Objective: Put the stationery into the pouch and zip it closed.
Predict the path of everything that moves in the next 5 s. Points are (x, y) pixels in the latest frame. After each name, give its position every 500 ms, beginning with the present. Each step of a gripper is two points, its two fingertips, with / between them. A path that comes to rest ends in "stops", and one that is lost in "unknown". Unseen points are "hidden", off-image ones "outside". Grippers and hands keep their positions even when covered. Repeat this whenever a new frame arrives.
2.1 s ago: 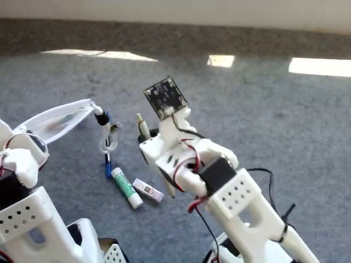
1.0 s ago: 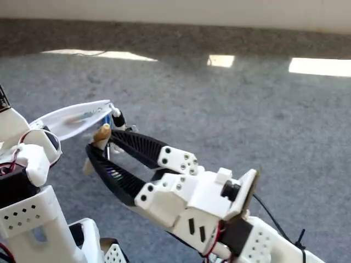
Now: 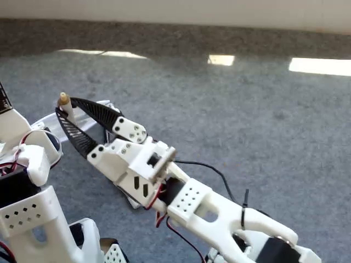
white mesh zip pouch: (72, 121) (73, 121) (66, 123) (45, 125) (24, 129) (19, 128) stops
beige pen: (69, 113) (70, 115) (69, 122) (50, 126) (27, 132) (22, 132) stops
left gripper: (42, 129)/(46, 127) (42, 129)/(46, 127) (36, 132)/(40, 130) (18, 138)/(21, 137) (0, 145)/(3, 142) outside outside outside outside outside outside
right gripper: (56, 108)/(69, 99) (54, 107)/(66, 96) (56, 106)/(67, 92) (73, 90)/(85, 79) (101, 67)/(115, 59) (100, 88)/(114, 82) (99, 112)/(113, 107) (94, 126)/(109, 120) (98, 127)/(113, 121) (102, 126)/(115, 122) (105, 126)/(113, 124)

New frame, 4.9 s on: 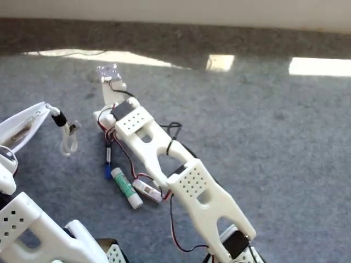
white mesh zip pouch: (17, 129) (17, 129) (35, 120) (56, 108) (66, 97) (77, 101) (90, 114) (96, 119) stops
beige pen: (20, 133) (20, 133) (38, 123) (58, 110) (65, 101) (76, 106) (91, 113) (98, 116) stops
blue marker: (109, 146) (116, 152) (118, 148) (118, 142) (118, 136) (127, 138) (138, 131) (150, 132) (156, 154) (145, 149) (130, 130)
green and white glue stick: (127, 188) (132, 192) stops
left gripper: outside outside outside (29, 127)/(33, 125) (44, 122)/(48, 120) (52, 121)/(56, 120) (62, 122)/(67, 120) (66, 122)/(71, 121) stops
right gripper: (105, 125)/(112, 123) (105, 130)/(113, 127) (104, 125)/(112, 122) (103, 116)/(111, 113) (101, 107)/(110, 103) (108, 105)/(118, 100) (117, 89)/(130, 81) (129, 84)/(146, 76) (128, 113)/(144, 102) (115, 110)/(129, 99) (105, 91)/(120, 81)

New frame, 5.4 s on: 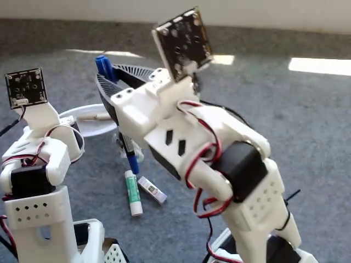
white mesh zip pouch: (95, 119) (95, 120) (96, 120) (96, 121) (97, 122) (97, 122) (97, 121) (98, 120) (96, 119) (92, 118) (86, 117)
beige pen: (98, 117) (98, 117) (98, 117) (99, 118) (99, 119) (99, 118) (99, 118) (99, 117) (97, 117) (94, 116) (88, 116)
blue marker: (119, 116) (116, 107) (111, 90) (112, 73) (113, 78) (107, 88) (103, 91) (112, 108) (105, 114) (93, 116) (81, 118)
left gripper: (67, 122)/(71, 121) (67, 122)/(71, 121) (67, 122)/(71, 121) (68, 123)/(72, 122) (68, 124)/(72, 123) (68, 124)/(72, 123) (68, 124)/(72, 123) (68, 123)/(73, 122) (65, 123)/(69, 122) (60, 124)/(65, 122) (54, 125)/(59, 123)
right gripper: (97, 76)/(112, 66) (101, 73)/(117, 65) (105, 64)/(124, 55) (109, 51)/(126, 43) (106, 53)/(122, 46) (100, 63)/(116, 55) (96, 69)/(111, 62) (113, 99)/(126, 92) (118, 116)/(133, 106) (121, 130)/(138, 115) (124, 144)/(142, 126)

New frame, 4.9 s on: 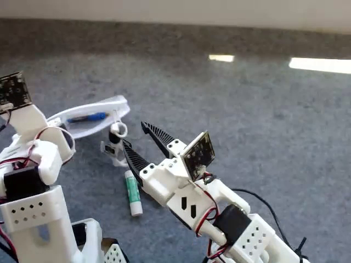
white mesh zip pouch: (89, 117) (76, 117) (62, 118) (57, 118) (57, 118) (57, 118) (60, 118) (75, 117) (89, 117) (94, 117) (97, 117)
beige pen: (91, 116) (78, 117) (65, 118) (60, 119) (60, 119) (60, 119) (63, 119) (78, 117) (91, 116) hidden hidden
blue marker: (83, 118) (71, 120) (58, 123) (53, 124) (53, 124) (53, 124) (56, 123) (68, 121) (78, 119) (84, 119) (88, 119)
lilac eraser: hidden hidden hidden hidden hidden (152, 190) hidden hidden (148, 138) (147, 127) (137, 118)
left gripper: (56, 124)/(61, 122) (45, 127)/(49, 126) (34, 131)/(38, 129) (29, 133)/(33, 131) (29, 133)/(33, 131) (29, 133)/(33, 131) (32, 132)/(36, 130) (44, 127)/(49, 125) (56, 124)/(61, 123) (62, 125)/(66, 123) (65, 125)/(69, 123)
right gripper: (123, 141)/(141, 122) (130, 157)/(147, 141) (137, 173)/(152, 160) (140, 182)/(153, 171) (141, 186)/(152, 177) (140, 184)/(150, 177) (140, 175)/(149, 169) (141, 162)/(151, 155) (136, 137)/(150, 131) (136, 127)/(151, 120) (127, 119)/(144, 112)

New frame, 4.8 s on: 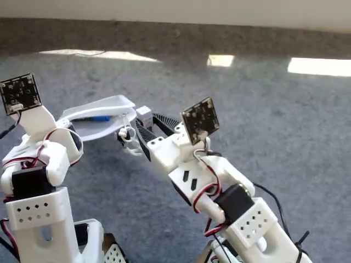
lilac eraser: (146, 121) (123, 115) (104, 107) (108, 105) (113, 111) (94, 114) (97, 116) (97, 116) (95, 116) (97, 116) (98, 116)
right gripper: (136, 121)/(152, 114) (112, 117)/(131, 108) (94, 108)/(111, 100) (98, 105)/(114, 98) (98, 110)/(115, 93) (90, 120)/(100, 111) (93, 122)/(103, 113) (93, 122)/(103, 113) (92, 122)/(101, 113) (101, 127)/(110, 116) (105, 131)/(109, 129)

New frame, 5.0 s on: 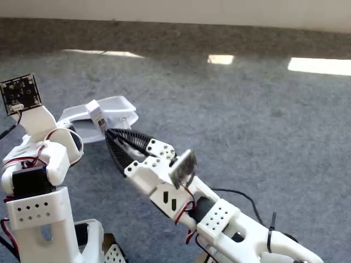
blue marker: (88, 120) hidden hidden hidden hidden hidden hidden hidden hidden (90, 113) (94, 112)
lilac eraser: (98, 116) (95, 118) (91, 119) (89, 120) (89, 120) (89, 121) (88, 121) (88, 121) (88, 121) (85, 118) (84, 121)
right gripper: (105, 131)/(109, 129) (104, 130)/(107, 128) (104, 128)/(106, 126) (112, 129)/(114, 127) (118, 125)/(137, 121) (114, 123)/(135, 119) (117, 124)/(130, 120) (113, 123)/(126, 119) (109, 121)/(122, 118) (110, 113)/(119, 111) (116, 108)/(124, 107)

